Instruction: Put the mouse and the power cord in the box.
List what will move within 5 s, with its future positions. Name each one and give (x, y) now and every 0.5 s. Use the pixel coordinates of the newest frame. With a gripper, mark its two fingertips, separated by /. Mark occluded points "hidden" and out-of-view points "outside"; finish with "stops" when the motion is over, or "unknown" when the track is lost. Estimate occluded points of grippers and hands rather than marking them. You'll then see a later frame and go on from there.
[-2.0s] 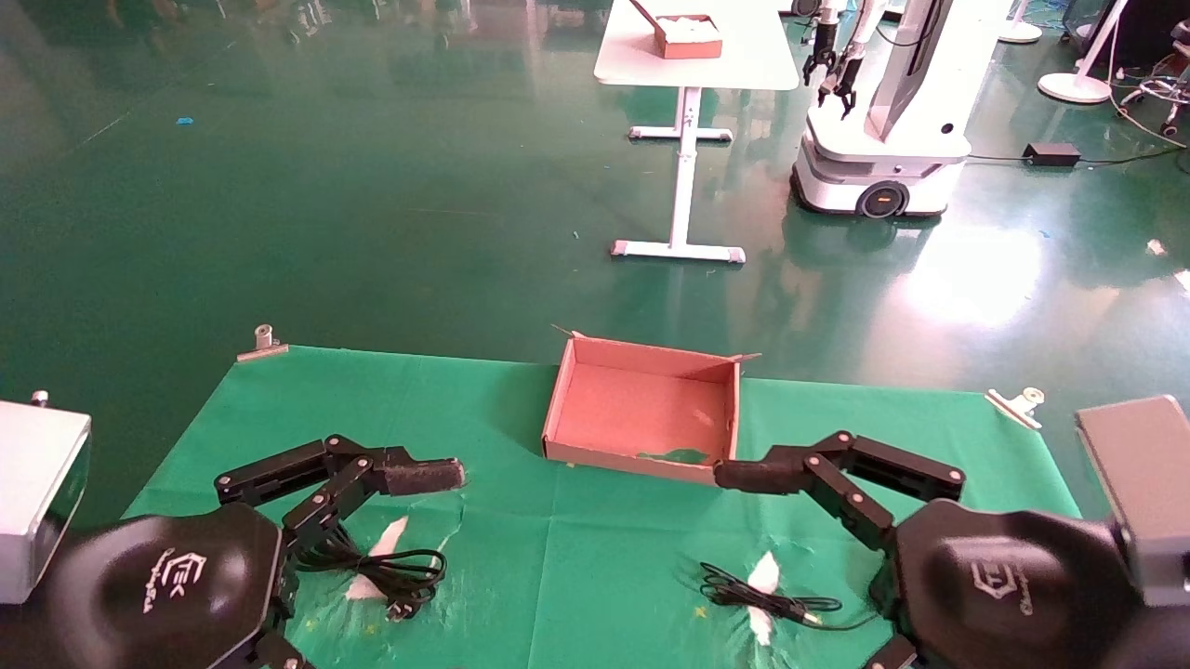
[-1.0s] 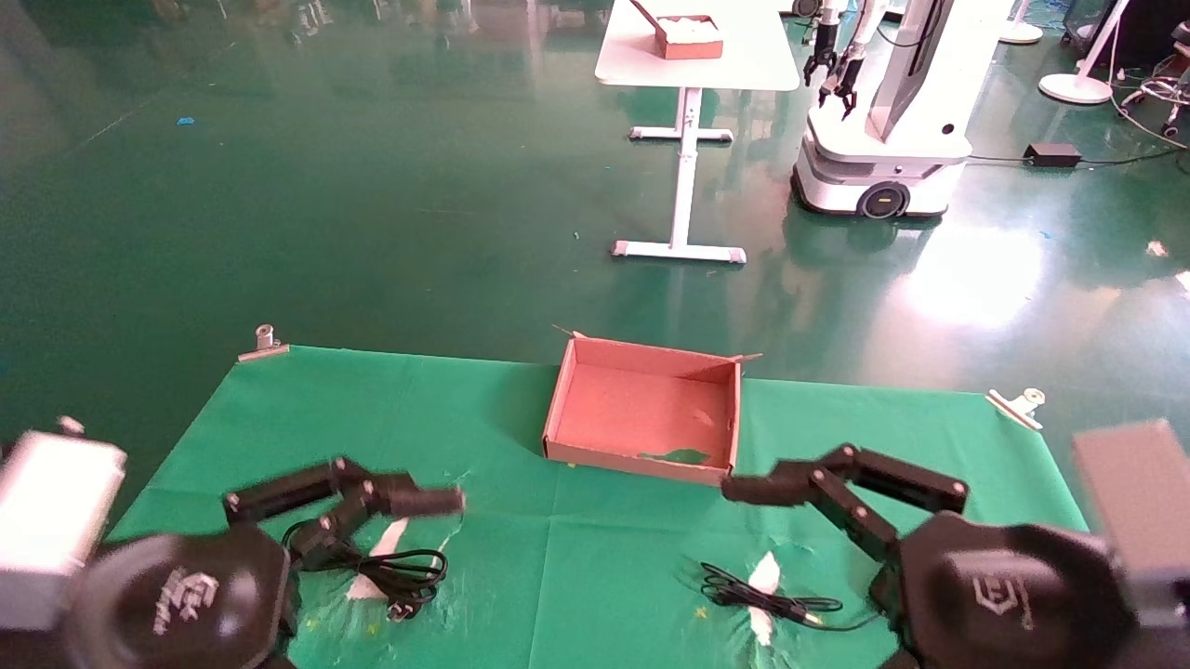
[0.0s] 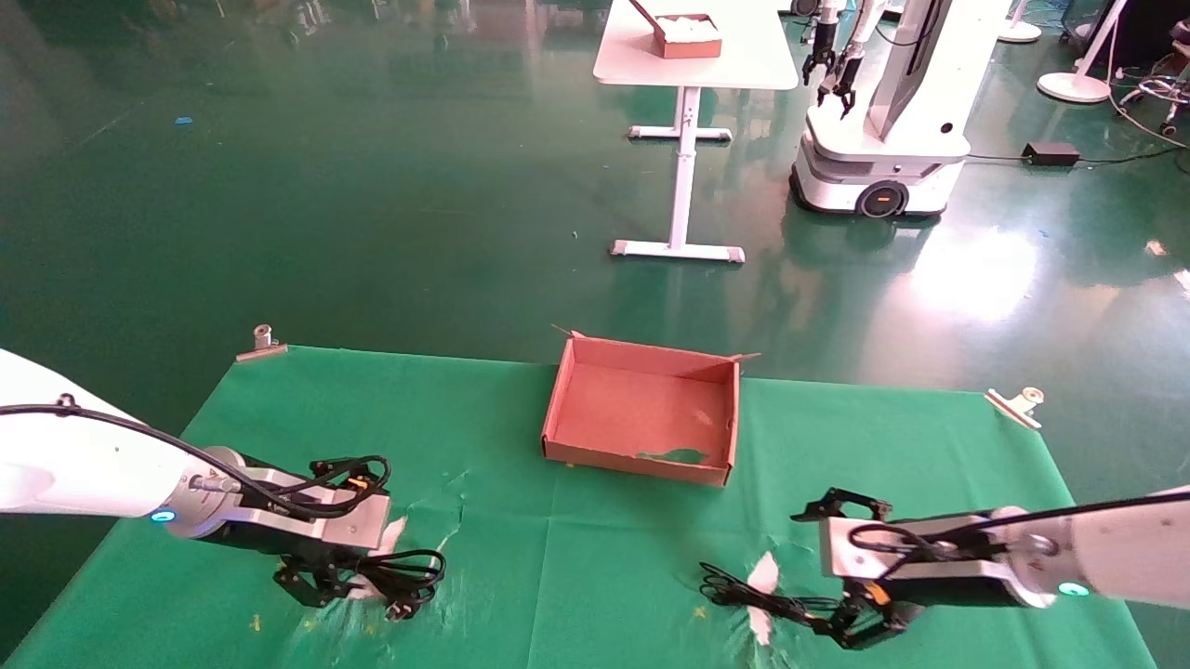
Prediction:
black wired mouse: (909, 580) (909, 580) (909, 580) (909, 580) (907, 578) (879, 552) (752, 455) (640, 415) (652, 417) stops
black bundled power cord: (366, 567) (366, 567) (366, 567) (371, 565) (377, 552) (387, 504) (430, 356) (509, 240) (561, 313) (614, 388) (669, 351)
robot's left gripper: (366, 581)/(389, 509) (348, 575)/(372, 507) (343, 570)/(366, 506) (352, 562)/(369, 517) (360, 550)/(367, 530) (364, 513)/(366, 502) (447, 365)/(444, 355) (500, 268)/(496, 258) (540, 328)/(539, 318) (611, 404)/(614, 394) (646, 339)/(650, 330)
robot's right gripper: (801, 597)/(800, 520) (787, 607)/(785, 531) (785, 605)/(782, 533) (780, 594)/(778, 543) (776, 577)/(775, 558) (787, 508)/(788, 502) (743, 333)/(745, 327) (679, 374)/(681, 370) (693, 369)/(696, 362) (794, 273)/(806, 246) (949, 241)/(983, 166)

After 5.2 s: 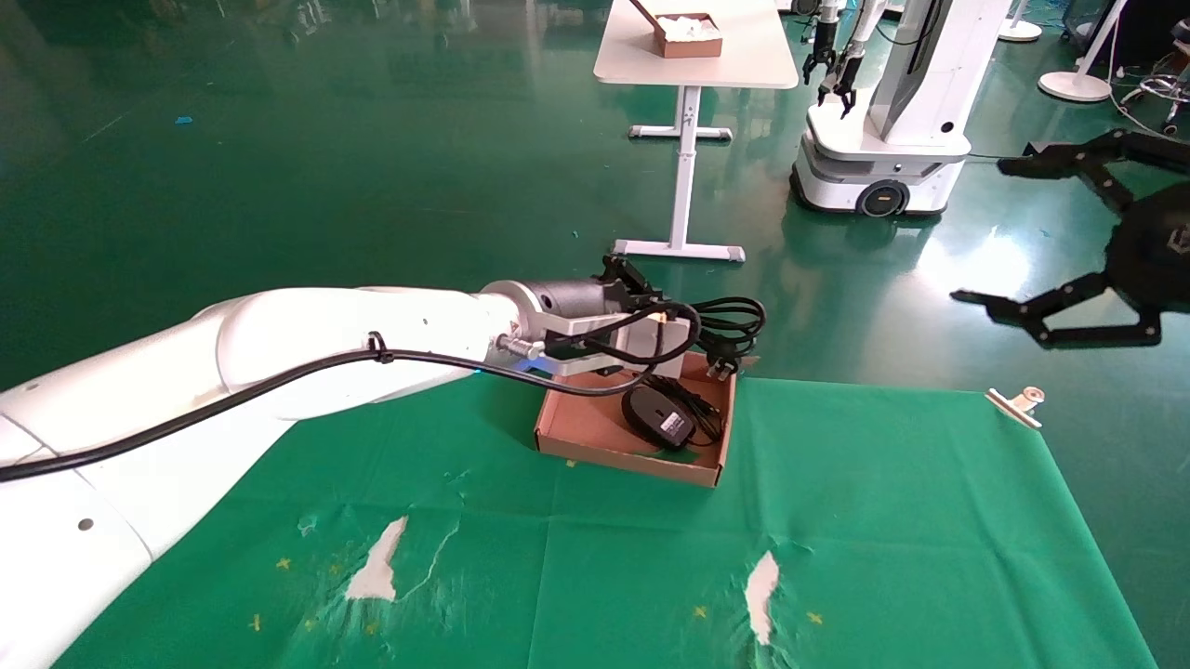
black bundled power cord: (692, 336) (654, 396) (649, 413) (643, 429) stops
robot's left gripper: (653, 319)/(656, 309) (652, 357)/(654, 336) (647, 437)/(637, 385) (618, 489)/(592, 405) (539, 556)/(516, 439) (445, 667)/(445, 501) stops
robot's right gripper: (967, 256)/(1006, 166) (960, 275)/(1003, 172) (906, 314)/(945, 210) (843, 378)/(875, 272) (780, 482)/(803, 360) (728, 631)/(738, 473) (723, 651)/(732, 486) (726, 641)/(735, 480) stops

